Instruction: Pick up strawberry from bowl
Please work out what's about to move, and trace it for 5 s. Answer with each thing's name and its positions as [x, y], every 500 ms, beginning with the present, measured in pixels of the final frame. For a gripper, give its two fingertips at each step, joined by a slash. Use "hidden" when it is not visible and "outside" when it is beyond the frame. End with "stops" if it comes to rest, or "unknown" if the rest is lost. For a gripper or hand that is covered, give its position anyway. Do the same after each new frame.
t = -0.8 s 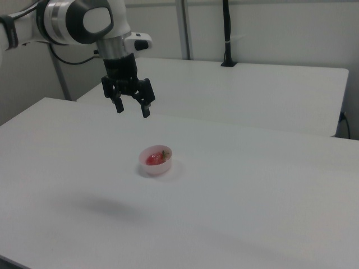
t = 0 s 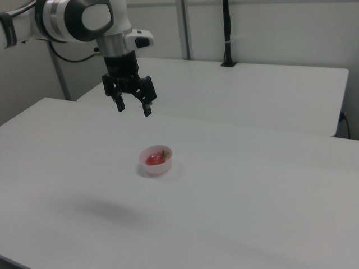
red strawberry: [158, 159] [158, 159] [158, 159] [158, 159] [155, 162] [157, 163] [163, 164] stops
pink bowl: [155, 160] [155, 160] [155, 160] [155, 160] [153, 161] [155, 163] [161, 165] stops
gripper: [148, 114]/[124, 110] [150, 113]/[125, 109] [159, 126]/[140, 120] [156, 147]/[143, 141] [162, 152]/[151, 148] [166, 159]/[156, 154] [169, 152]/[159, 146] [174, 144]/[165, 138] [170, 164]/[161, 158] [169, 165]/[160, 159] [170, 169]/[158, 161]

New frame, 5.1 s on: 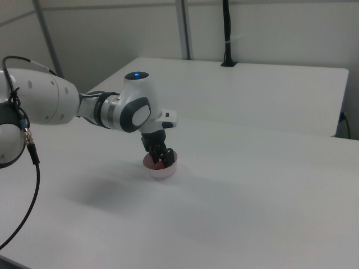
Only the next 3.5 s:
red strawberry: [162, 163] [167, 157] [173, 152] [193, 160] [233, 188] [235, 185] stops
gripper: [169, 170]/[158, 163] [167, 169]/[160, 165] [167, 152]/[160, 147] [206, 165]/[197, 161] [241, 191]/[232, 186] [248, 182]/[231, 171] [204, 144]/[184, 135] [136, 119]/[114, 112]

